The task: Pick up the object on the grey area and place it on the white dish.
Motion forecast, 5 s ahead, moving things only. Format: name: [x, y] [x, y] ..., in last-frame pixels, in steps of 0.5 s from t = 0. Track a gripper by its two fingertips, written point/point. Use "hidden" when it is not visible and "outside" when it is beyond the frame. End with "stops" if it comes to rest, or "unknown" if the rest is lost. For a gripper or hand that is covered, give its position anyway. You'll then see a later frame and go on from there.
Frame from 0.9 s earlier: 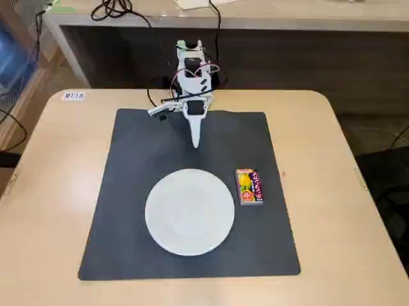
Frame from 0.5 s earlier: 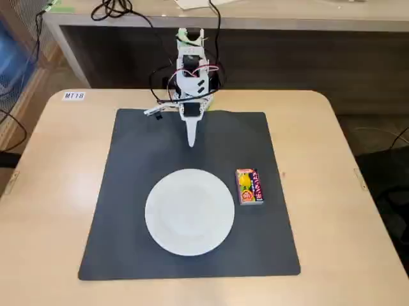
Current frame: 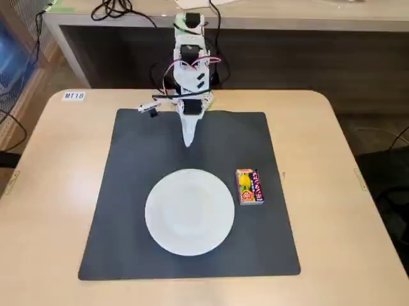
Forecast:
colorful candy box: [249, 187] [249, 187] [249, 187] [249, 187] [249, 187] [249, 187] [249, 187] [250, 186] [252, 186] [255, 185] [232, 191]
gripper: [196, 145]/[196, 145] [232, 159]/[232, 159] [248, 167]/[248, 167] [251, 164]/[252, 174] [247, 169]/[250, 192] [242, 171]/[245, 198] [243, 173]/[246, 202] [244, 178]/[246, 202] [245, 180]/[247, 195] [249, 176]/[250, 192] [229, 184]/[227, 200]

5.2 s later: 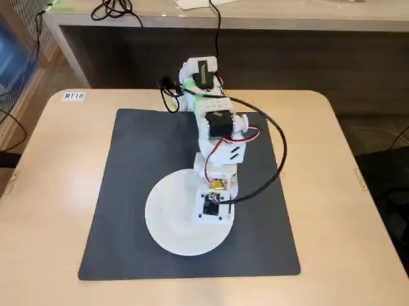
colorful candy box: [220, 194] [194, 201] stops
gripper: [217, 189]/[212, 204] [199, 193]/[191, 208] [193, 194]/[185, 208] [188, 192]/[168, 220] [214, 159]/[214, 159] outside [200, 34]/[200, 34] [200, 129]/[200, 129] [199, 143]/[199, 143] stops

